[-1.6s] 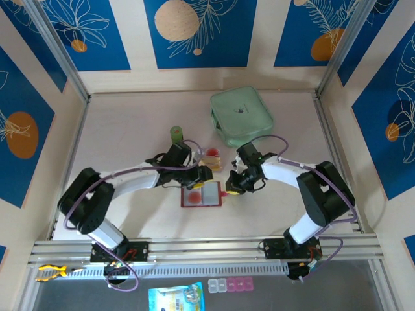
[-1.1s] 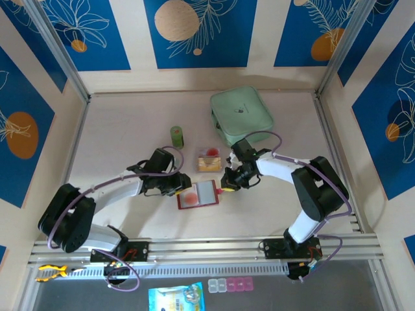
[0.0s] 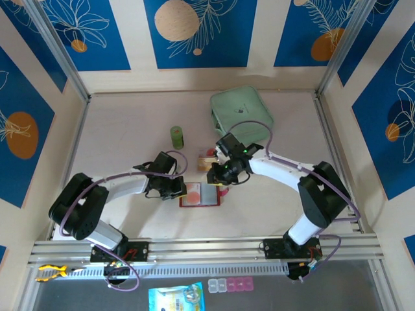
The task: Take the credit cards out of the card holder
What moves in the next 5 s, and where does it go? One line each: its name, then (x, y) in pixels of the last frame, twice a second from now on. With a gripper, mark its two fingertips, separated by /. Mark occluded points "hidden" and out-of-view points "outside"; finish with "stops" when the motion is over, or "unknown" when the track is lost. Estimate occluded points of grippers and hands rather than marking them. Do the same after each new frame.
robot's right gripper: (213, 178)/(217, 178) (200, 187)/(205, 187) (201, 188)/(204, 189) (201, 188)/(204, 189) (203, 188)/(206, 189) stops

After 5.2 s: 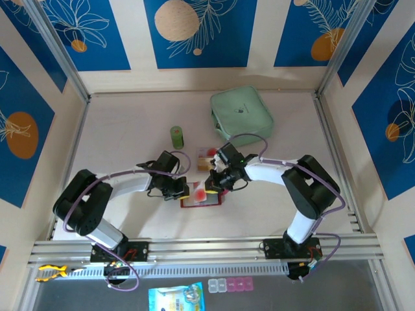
red and white credit card: (200, 192) (207, 187) (213, 165) (214, 150) (211, 149) (210, 153) stops
robot's left gripper: (188, 194)/(189, 194) (189, 193)/(190, 193) (187, 191)/(189, 191) (184, 189)/(186, 188) (181, 187)/(183, 186) (181, 186)/(183, 186) (182, 187)/(184, 186) (182, 188)/(183, 187) (182, 190)/(183, 190) stops
robot's right gripper: (209, 186)/(210, 186) (216, 181)/(216, 181) (222, 160)/(222, 160) (224, 144)/(224, 143) (221, 142)/(222, 142) (220, 142)/(222, 137) (214, 153)/(218, 150) (206, 175)/(211, 175) (199, 180)/(205, 181) (192, 186)/(198, 188) (196, 187)/(202, 188)

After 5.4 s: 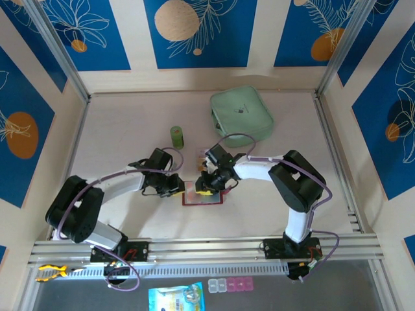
robot's left gripper: (181, 190)/(184, 189) (188, 191)/(194, 189) (193, 191)/(197, 189) (195, 188)/(200, 186) (202, 183)/(208, 181) (208, 185)/(218, 182) (210, 185)/(221, 182) (201, 186)/(209, 183) (190, 187)/(195, 185) (190, 189)/(191, 188) (188, 192)/(189, 192)
robot's right gripper: (200, 187)/(205, 188) (201, 187)/(205, 188) (201, 187)/(205, 188) (203, 183)/(208, 185) (212, 176)/(217, 178) (223, 177)/(229, 179) (226, 177)/(232, 179) (215, 179)/(220, 181) (201, 181)/(205, 182) (201, 185)/(205, 186) (201, 187)/(206, 188)

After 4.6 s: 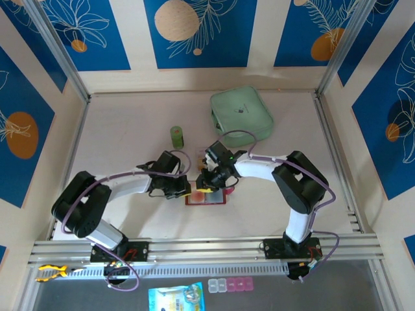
robot's right gripper: (201, 185)/(205, 186) (202, 187)/(206, 187) (204, 187)/(208, 187) (206, 185)/(210, 186) (207, 185)/(212, 186) (207, 186)/(212, 187) (210, 187)/(214, 188) (207, 187)/(211, 188) (209, 187)/(211, 188) (207, 187)/(209, 187) (213, 185)/(214, 185)

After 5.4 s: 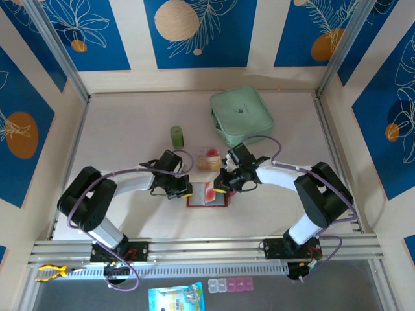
red and white credit card: (210, 192) (214, 183) (217, 175) (218, 166) (215, 157) (212, 147) (209, 149) stops
robot's left gripper: (192, 191)/(192, 191) (190, 193)/(190, 193) (188, 194)/(189, 193) (186, 191)/(187, 191) (179, 192)/(180, 191) (174, 194)/(176, 193) (172, 194)/(174, 193) (171, 195)/(173, 194) (161, 191)/(171, 188) (140, 181)/(161, 175) (120, 164)/(143, 161)
robot's right gripper: (218, 184)/(218, 185) (217, 182)/(218, 183) (221, 174)/(222, 174) (227, 157)/(227, 157) (222, 140)/(222, 139) (218, 140)/(218, 139) (215, 142)/(215, 141) (213, 143)/(214, 140) (218, 144)/(221, 138) (236, 157)/(254, 143) (257, 157)/(279, 154)

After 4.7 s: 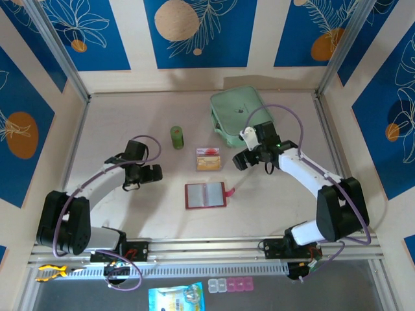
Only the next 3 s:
robot's left gripper: (133, 177)/(155, 173) (115, 157)/(139, 155) (117, 151)/(140, 151) (120, 148)/(143, 148) stops
robot's right gripper: (244, 156)/(264, 146) (263, 156)/(285, 155) (271, 140)/(293, 142) stops

